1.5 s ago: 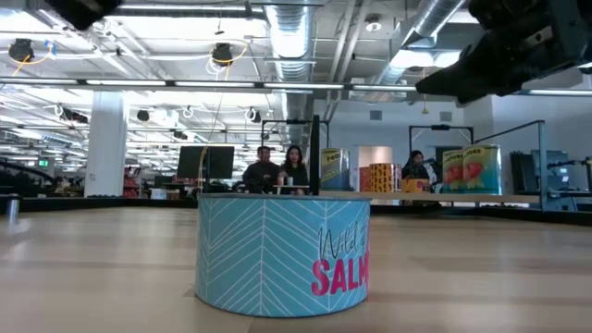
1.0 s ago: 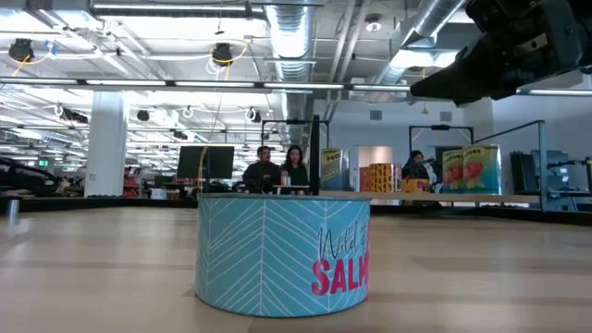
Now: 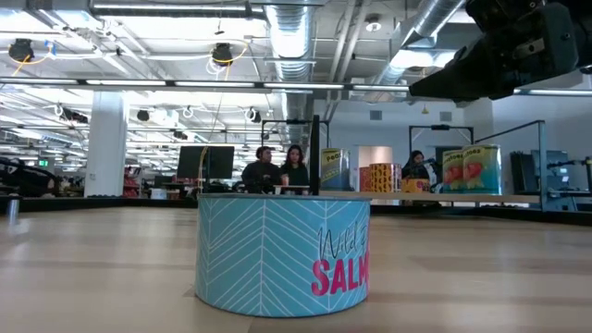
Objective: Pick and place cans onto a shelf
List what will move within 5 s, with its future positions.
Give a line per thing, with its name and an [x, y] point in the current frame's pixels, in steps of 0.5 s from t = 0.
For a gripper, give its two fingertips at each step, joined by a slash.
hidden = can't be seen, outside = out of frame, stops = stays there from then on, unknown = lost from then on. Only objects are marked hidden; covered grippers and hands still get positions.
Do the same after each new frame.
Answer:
carrots can: hidden hidden hidden [261, 128] [289, 154] [298, 162] [302, 170] [302, 161] [294, 163] [292, 168] [294, 173]
robot's left gripper: outside outside [73, 47]/[73, 47] [234, 83]/[234, 83] [271, 119]/[271, 119] [275, 122]/[275, 122] [277, 143]/[277, 143] [286, 129]/[286, 129] [279, 126]/[279, 126] [282, 132]/[282, 132] [290, 139]/[290, 139]
robot's right gripper: [412, 90]/[412, 91] [413, 87]/[412, 87] [417, 83]/[417, 84] [426, 77]/[426, 77] stops

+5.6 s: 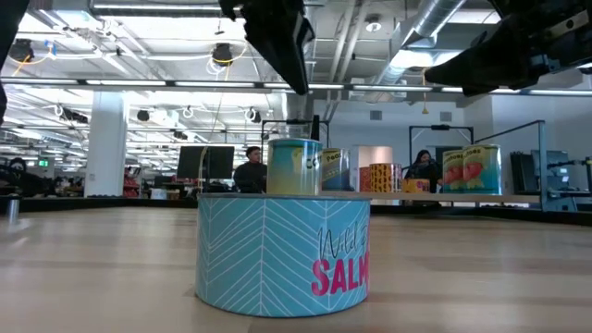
carrots can: [294, 178] [294, 178] [294, 178] [294, 178] [294, 178] [314, 159] [349, 142] [351, 160] [346, 166] stops
robot's left gripper: [304, 94]/[301, 93] [268, 68]/[268, 68] [220, 64]/[220, 64] [215, 79]/[215, 79] stops
robot's right gripper: [429, 76]/[428, 77] [429, 68]/[429, 69] [363, 56]/[362, 57] [322, 96]/[318, 98] [313, 150]/[306, 145] [319, 139]/[318, 139] [357, 100]/[357, 100] [347, 140]/[347, 140] [344, 142]/[344, 141] [341, 139]/[341, 138] [370, 135]/[370, 135]

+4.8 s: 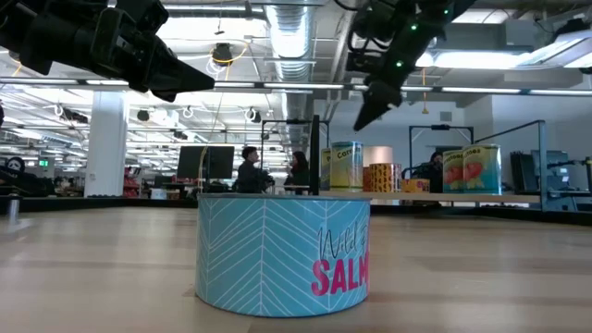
blue salmon can: [283, 254] [283, 254] [283, 254] [283, 254] [284, 254] [285, 254] [297, 248] [353, 209] [405, 150] [439, 166] [432, 184]
robot's left gripper: [214, 84]/[214, 84] [214, 84]/[214, 84] [213, 86]/[213, 86] [213, 87]/[213, 87] [212, 88]/[212, 88] [212, 90]/[212, 90] [210, 96]/[210, 96] [211, 82]/[211, 82] [211, 78]/[211, 78] stops
robot's right gripper: [355, 129]/[355, 128] [366, 153]/[366, 153] [370, 138]/[370, 138] [384, 100]/[383, 100] [381, 66]/[370, 73] [398, 158]/[343, 156] [392, 253]/[339, 236] [365, 149]/[362, 149] [419, 140]/[419, 140] [433, 161]/[433, 161] [424, 178]/[424, 178]

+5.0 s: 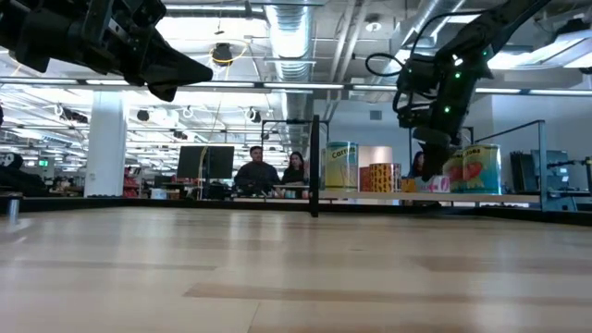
robot's left gripper: [212, 75]/[212, 75] [212, 74]/[212, 74] [199, 71]/[199, 71] [177, 65]/[177, 65] [152, 57]/[152, 57] [152, 74]/[152, 74] [155, 77]/[155, 77] [158, 82]/[158, 82] stops
robot's right gripper: [424, 178]/[424, 178] [419, 176]/[422, 175] [401, 130]/[401, 130] [397, 86]/[397, 87] [435, 80]/[434, 80] [459, 82]/[459, 82] [454, 86]/[454, 86] [451, 94]/[451, 94] [449, 111]/[450, 112] stops

